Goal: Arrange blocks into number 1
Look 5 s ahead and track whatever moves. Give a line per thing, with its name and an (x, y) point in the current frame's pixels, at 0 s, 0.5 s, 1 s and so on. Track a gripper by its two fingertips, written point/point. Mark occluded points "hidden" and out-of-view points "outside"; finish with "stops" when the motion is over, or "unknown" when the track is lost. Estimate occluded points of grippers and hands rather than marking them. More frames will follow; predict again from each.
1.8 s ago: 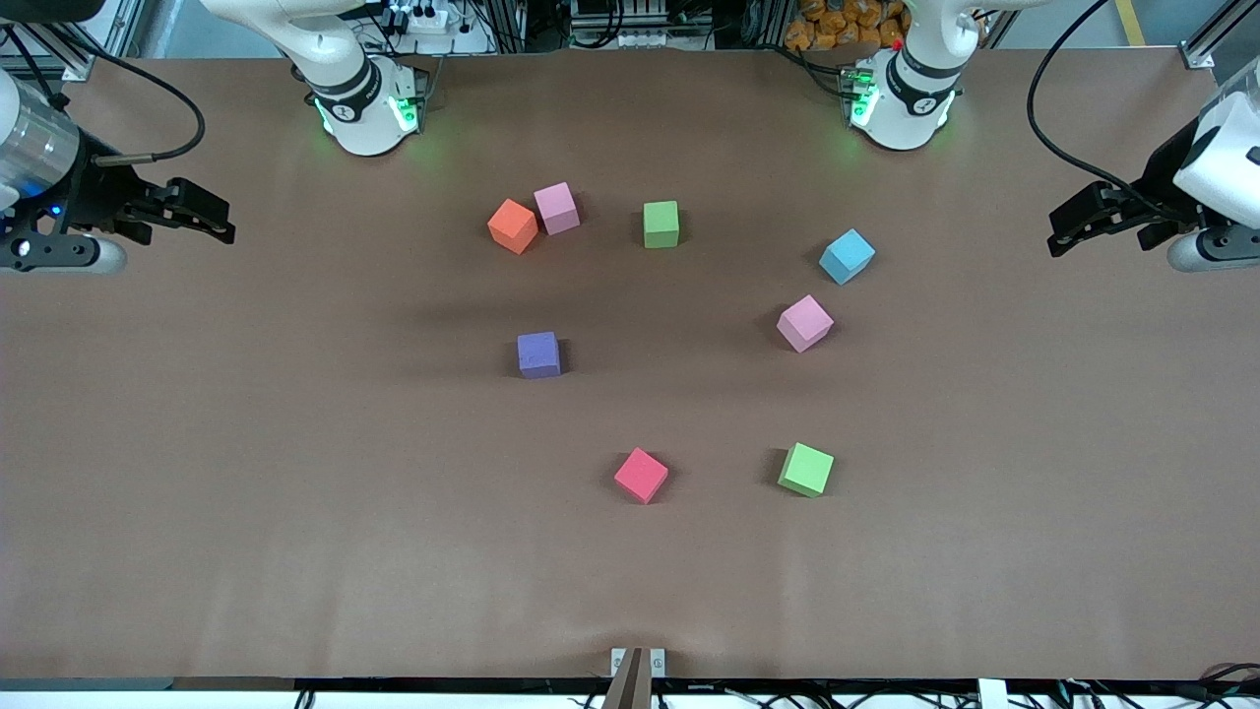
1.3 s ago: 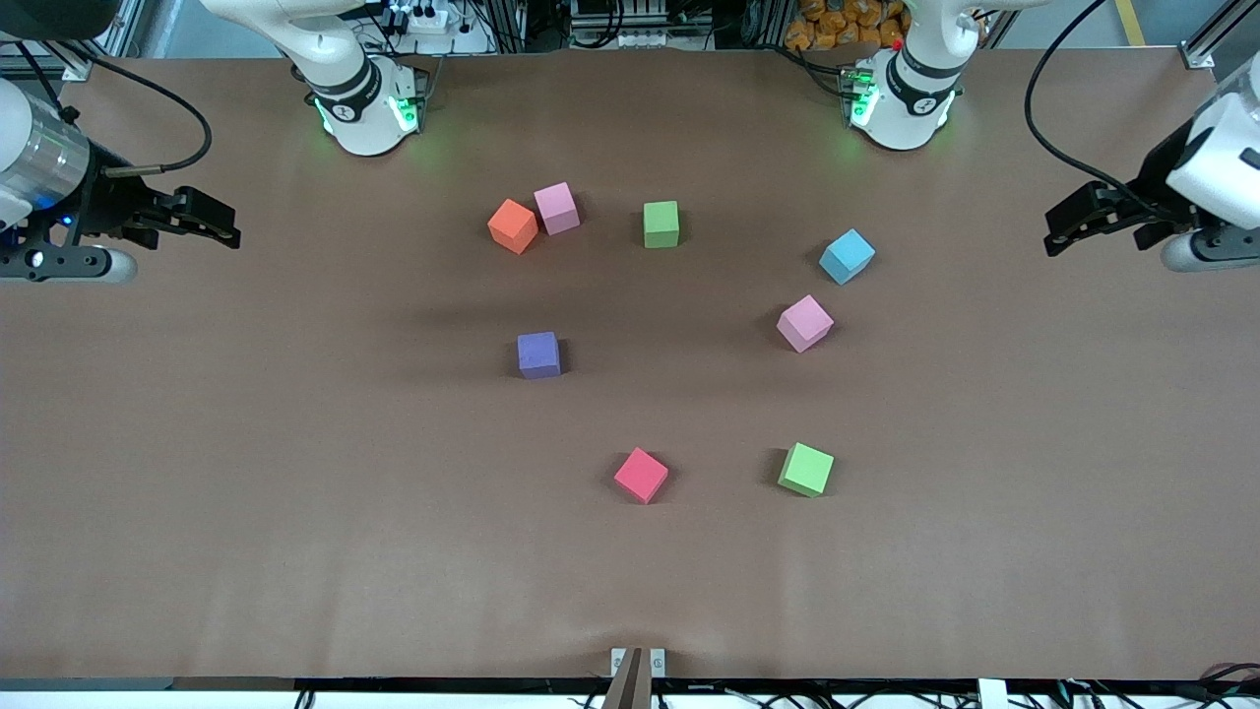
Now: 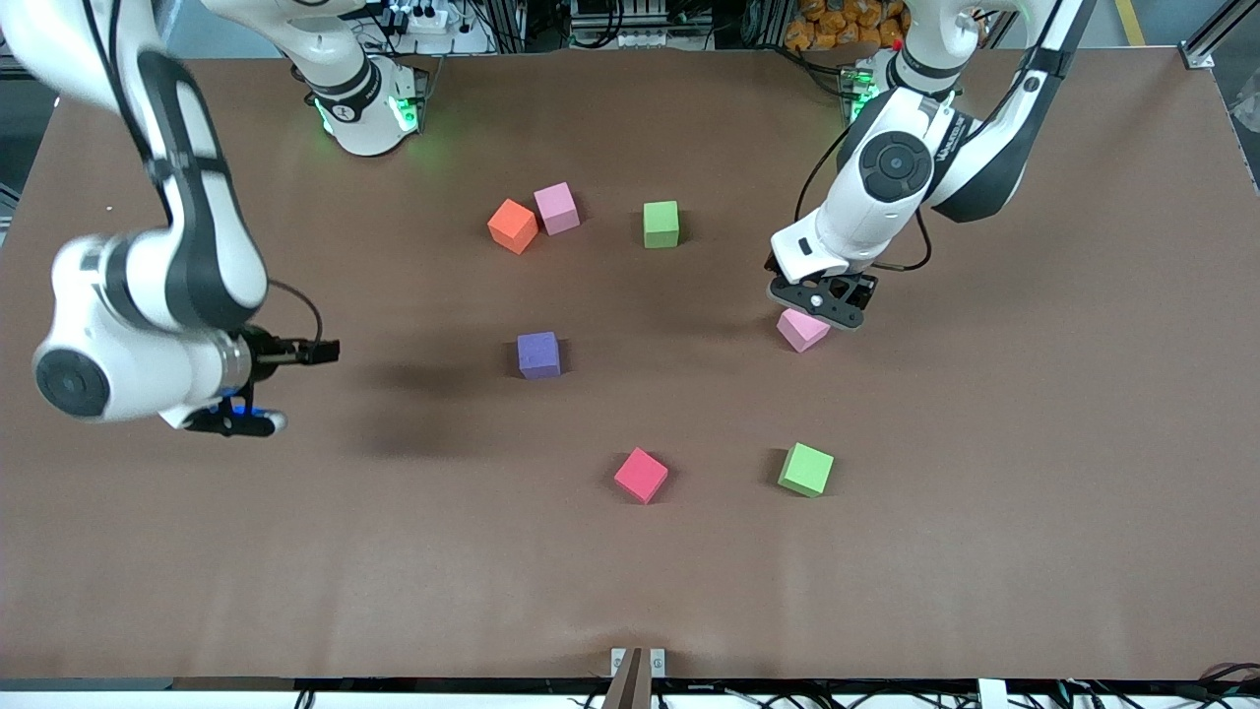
light pink cube: (805, 323) (805, 323) (805, 323) (805, 323) (802, 323) (779, 320) (728, 301) hidden hidden hidden (660, 252)
robot's left gripper: (780, 284)/(834, 306) (771, 292)/(818, 319) (778, 303)/(817, 338) (778, 309)/(816, 343) (783, 313)/(810, 338) (765, 317)/(796, 332) (711, 303)/(742, 307) (664, 283)/(694, 279) (653, 276)/(682, 270) (643, 265)/(673, 261) (644, 264)/(674, 261)
robot's right gripper: (279, 343)/(334, 346) (266, 357)/(315, 363) (270, 358)/(318, 363) (270, 358)/(318, 363) (271, 357)/(318, 362) (270, 357)/(318, 362) (270, 357)/(318, 362) (293, 371)/(341, 368) (411, 387)/(464, 379) (485, 364)/(539, 354) (516, 353)/(567, 342)

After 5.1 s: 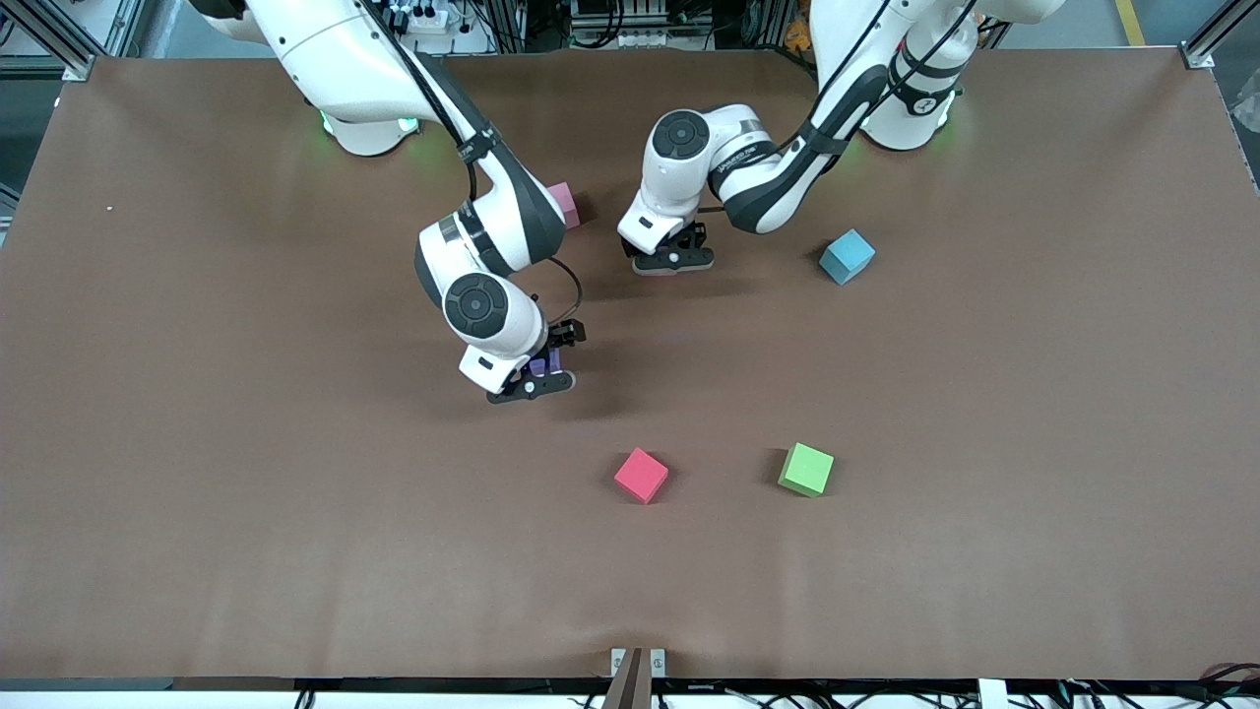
purple cube: (538, 354) (538, 354) (538, 354) (538, 354) hidden hidden hidden hidden hidden hidden (659, 282)
robot's left gripper: (642, 261)/(673, 259) (640, 257)/(680, 253) (641, 275)/(690, 269) (694, 324)/(750, 318) (767, 357)/(829, 355) (843, 388)/(909, 395) (846, 415)/(910, 425) (815, 445)/(877, 458) (782, 450)/(839, 465) (780, 458)/(834, 477) (780, 462)/(831, 484)
robot's right gripper: (518, 352)/(568, 341) (513, 351)/(563, 340) (513, 356)/(563, 344) (513, 361)/(562, 350) (552, 347)/(584, 342) (620, 315)/(652, 314) (643, 295)/(674, 293) (645, 286)/(676, 285) (642, 284)/(675, 283) (638, 287)/(688, 289) (570, 303)/(622, 309)

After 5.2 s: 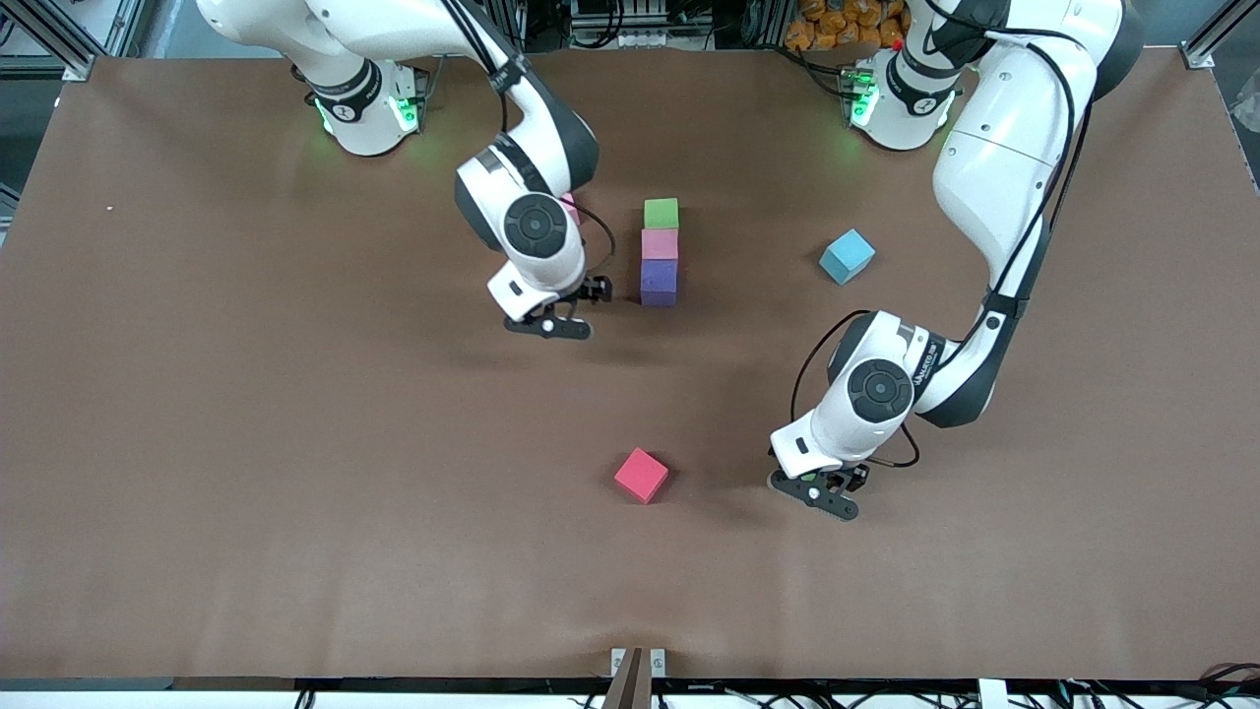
green cube: hidden (798, 466) (728, 404) hidden hidden hidden hidden hidden hidden (659, 315) (659, 315)
robot's left gripper: (782, 464)/(828, 484) (775, 466)/(809, 477) (711, 421)/(745, 423) (651, 347)/(684, 345) (651, 329)/(684, 327) (648, 321)/(681, 321) (645, 320)/(677, 320) (637, 317)/(682, 318) (637, 333)/(688, 333) (667, 375)/(720, 367) (681, 384)/(734, 373)
robot's right gripper: (541, 294)/(593, 300) (507, 260)/(557, 267) (485, 242)/(533, 255) (482, 234)/(530, 247) (478, 225)/(525, 239) (477, 223)/(523, 238) (505, 219)/(555, 221) (552, 209)/(597, 189) (555, 235)/(595, 208) (544, 243)/(584, 219) (534, 241)/(574, 217)

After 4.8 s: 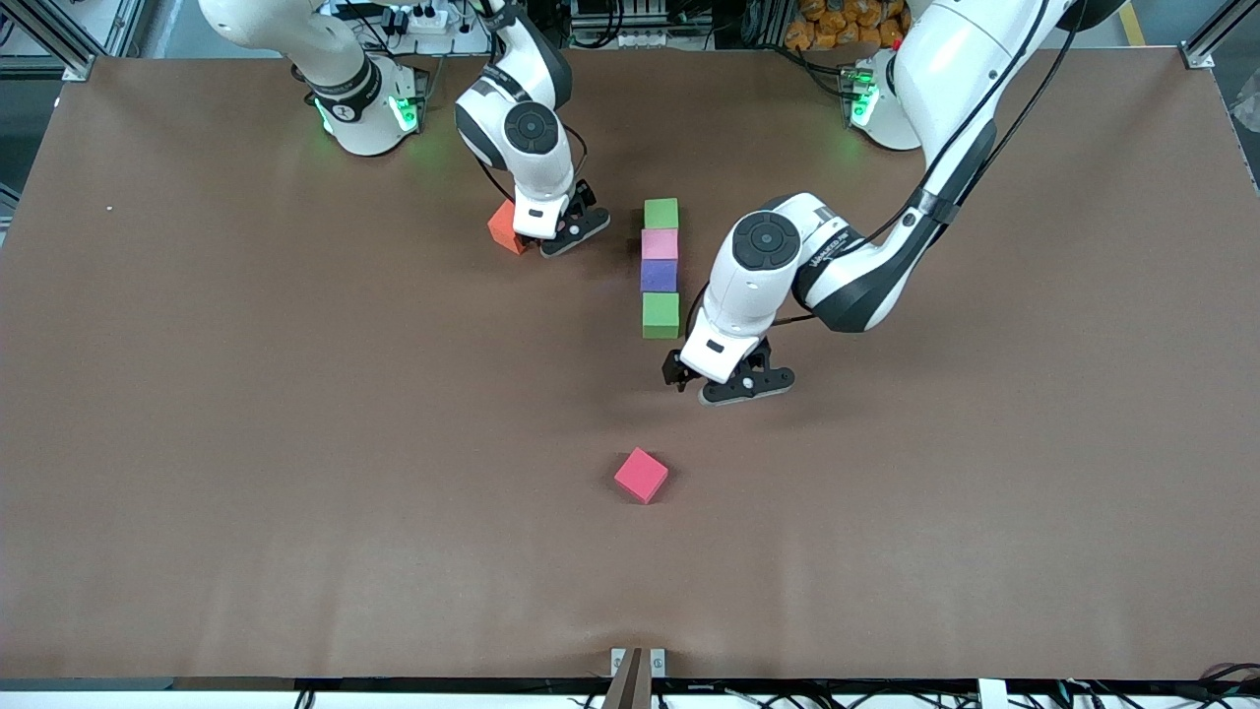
light pink cube: hidden hidden hidden hidden hidden hidden (581, 317) (601, 364) (630, 395) (652, 374) (645, 371)
robot's left gripper: (681, 387)/(734, 376) (681, 375)/(734, 364) (678, 369)/(732, 359) (710, 387)/(769, 380) (785, 402)/(850, 401) (893, 387)/(964, 387) (999, 343)/(1078, 338) (1061, 334)/(1141, 336) (1079, 332)/(1160, 336) (1080, 314)/(1160, 318) (1074, 286)/(1156, 288)
robot's right gripper: (538, 241)/(578, 217) (528, 238)/(568, 215) (526, 234)/(566, 211) (518, 227)/(559, 206) (533, 215)/(561, 203) (548, 227)/(579, 215) (555, 290)/(592, 280) (584, 380)/(621, 372) (614, 420)/(649, 412) (640, 386)/(674, 379) (626, 381)/(660, 378)

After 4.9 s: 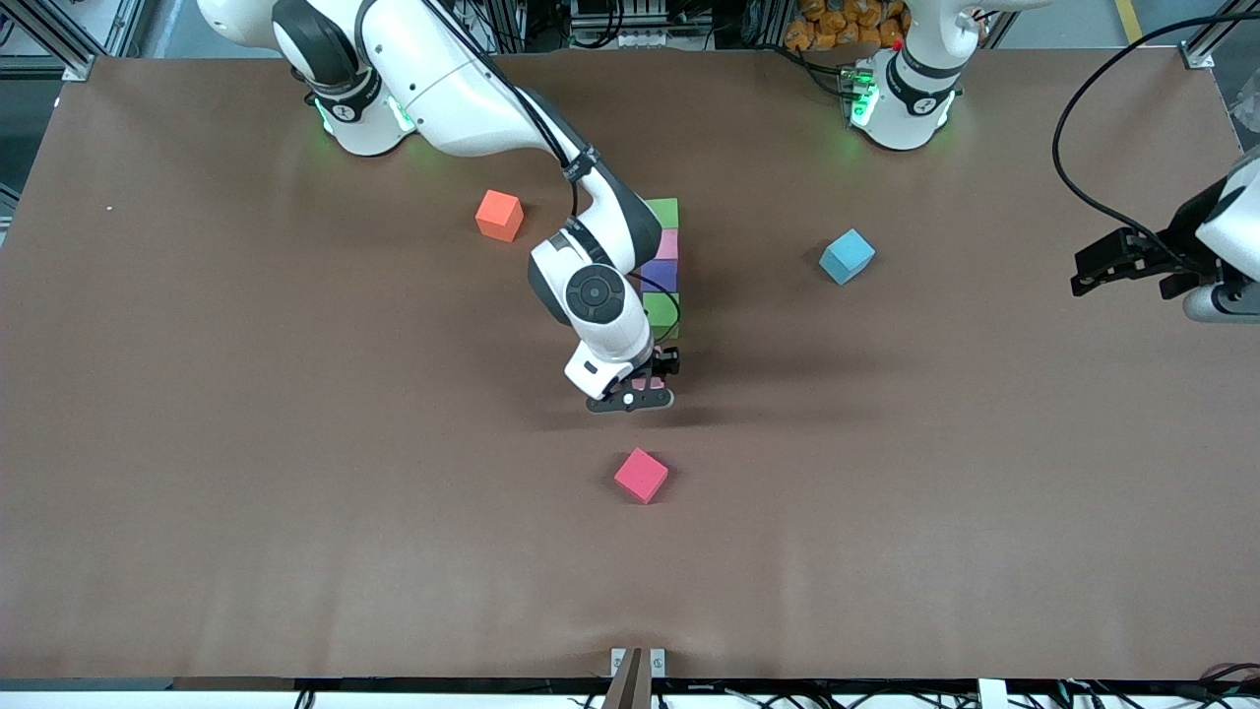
robot's left gripper: (1077, 290)/(1158, 291) (1068, 276)/(1152, 278) (1063, 273)/(1147, 275) stops
robot's right gripper: (626, 381)/(661, 377) (625, 379)/(660, 378) (631, 370)/(665, 369) (636, 363)/(671, 364) (635, 354)/(681, 356) (629, 368)/(682, 373) (445, 399)/(502, 398) (291, 377)/(351, 370) (208, 325)/(275, 317) (80, 266)/(159, 263) (44, 253)/(130, 252)

